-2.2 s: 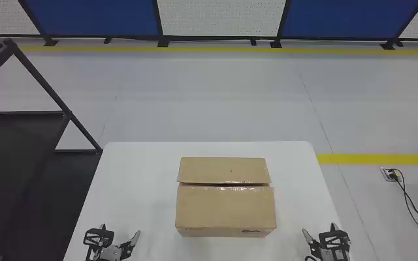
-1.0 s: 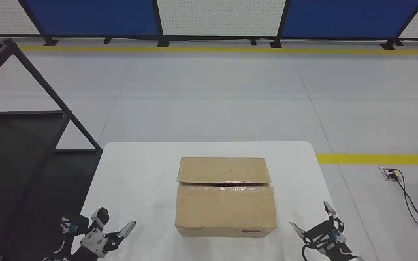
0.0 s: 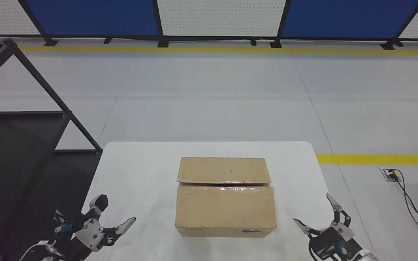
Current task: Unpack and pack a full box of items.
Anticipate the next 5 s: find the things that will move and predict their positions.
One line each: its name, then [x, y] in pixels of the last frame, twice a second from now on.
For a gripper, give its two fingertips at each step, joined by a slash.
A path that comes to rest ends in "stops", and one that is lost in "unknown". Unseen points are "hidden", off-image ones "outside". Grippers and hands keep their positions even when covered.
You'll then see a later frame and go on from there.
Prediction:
robot's left gripper: [102, 195]/[136, 221] [104, 188]/[140, 223] [104, 188]/[140, 223] [104, 188]/[140, 223] [104, 188]/[140, 223] [121, 183]/[152, 227] [136, 185]/[159, 233] [136, 185]/[159, 233] [136, 185]/[159, 233] [123, 180]/[152, 226] [120, 180]/[150, 225]
robot's right gripper: [291, 222]/[330, 192] [297, 230]/[329, 196] [297, 230]/[329, 196] [297, 230]/[329, 196] [297, 230]/[329, 196] [297, 230]/[325, 198] [299, 234]/[320, 206] stops

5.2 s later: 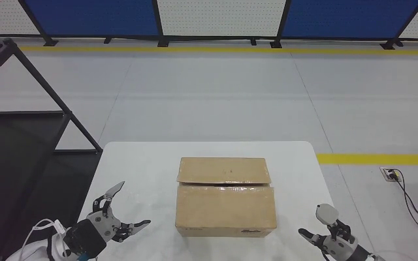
robot's left gripper: [120, 180]/[150, 225] [120, 180]/[150, 225] [122, 176]/[151, 221] [132, 173]/[153, 204] [135, 178]/[155, 205] [142, 181]/[161, 201] [142, 181]/[161, 201] [153, 176]/[165, 192] stops
robot's right gripper: [299, 234]/[320, 206] [299, 234]/[320, 206] [296, 224]/[320, 199] [301, 201]/[307, 185] [303, 201]/[305, 185] [288, 204]/[306, 199] [288, 204]/[306, 199] [285, 200]/[291, 190] [278, 198]/[292, 189] [269, 199]/[282, 189] [272, 208]/[296, 204]

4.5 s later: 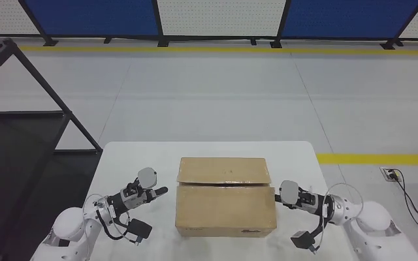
brown cardboard box: [225, 198] [226, 198] [226, 200] [226, 208] stops
robot's left gripper: [153, 173]/[167, 190] [153, 173]/[167, 190] [155, 173]/[169, 191] [155, 173]/[169, 191] [156, 174]/[170, 191] [151, 169]/[169, 191] [143, 168]/[164, 191] [147, 167]/[167, 190] [147, 167]/[168, 191] [147, 167]/[168, 191] [140, 167]/[166, 189]
robot's right gripper: [269, 199]/[282, 189] [272, 208]/[296, 204] [273, 234]/[294, 242] [272, 248]/[286, 259] [271, 249]/[285, 259] [266, 254]/outside [260, 244]/[259, 246] [263, 248]/[259, 247] [267, 253]/[271, 259] [287, 230]/[302, 245] [288, 209]/[301, 208]

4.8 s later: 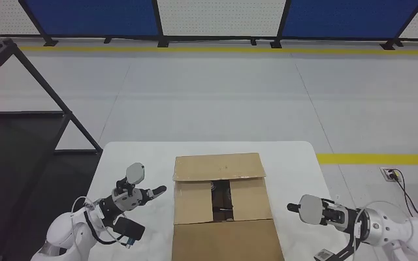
brown cardboard box: [224, 207] [224, 207] [224, 207] [224, 207] [224, 207] [224, 207] [224, 206] [223, 198] stops
robot's left gripper: [139, 167]/[166, 189] [144, 164]/[167, 187] [139, 165]/[154, 185] [141, 168]/[158, 190] [136, 171]/[157, 192] [138, 173]/[158, 194] [137, 172]/[158, 194] [135, 172]/[157, 193] stops
robot's right gripper: [288, 208]/[301, 207] [278, 208]/[289, 195] [270, 186]/[277, 159] [268, 186]/[271, 155] [263, 181]/[265, 149] [257, 166]/[264, 133] [255, 158]/[263, 124] [251, 142]/[266, 105] [251, 134]/[267, 100] [248, 137]/[264, 104] [245, 138]/[257, 106]

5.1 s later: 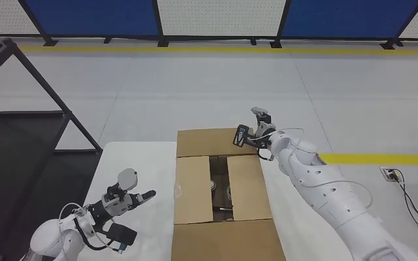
robot's left gripper: [132, 173]/[155, 194] [132, 173]/[155, 194] [132, 173]/[155, 194] [132, 173]/[155, 194] [132, 173]/[155, 194] [132, 173]/[155, 194] [132, 173]/[155, 194] [133, 174]/[155, 195] [125, 171]/[148, 191] [120, 175]/[141, 195] [111, 177]/[134, 197]
robot's right gripper: [245, 139]/[256, 106] [242, 141]/[252, 108] [241, 139]/[250, 105] [240, 145]/[246, 112] [239, 148]/[244, 115] [239, 151]/[241, 118] [230, 129]/[236, 95] [217, 140]/[216, 106] [216, 151]/[213, 119] [217, 184]/[198, 168] [220, 187]/[198, 172]

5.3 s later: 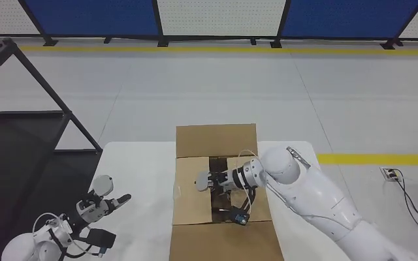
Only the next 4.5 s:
brown cardboard box: [221, 195] [221, 195] [219, 194] [218, 194] [218, 194] [218, 194] [218, 194] [216, 194] [213, 194] [210, 194]
robot's left gripper: [108, 179]/[130, 198] [99, 178]/[124, 197] [99, 178]/[124, 197] [99, 178]/[124, 197] [76, 176]/[113, 191] [76, 176]/[113, 191] [70, 173]/[109, 188] [38, 166]/[87, 179] stops
robot's right gripper: [220, 194]/[195, 182] [211, 191]/[187, 182] [204, 185]/[180, 179] [194, 180]/[167, 178] [181, 177]/[153, 174] [180, 178]/[151, 174] [176, 180]/[149, 173] [167, 180]/[138, 173] [156, 181]/[125, 176] [154, 187]/[120, 182]

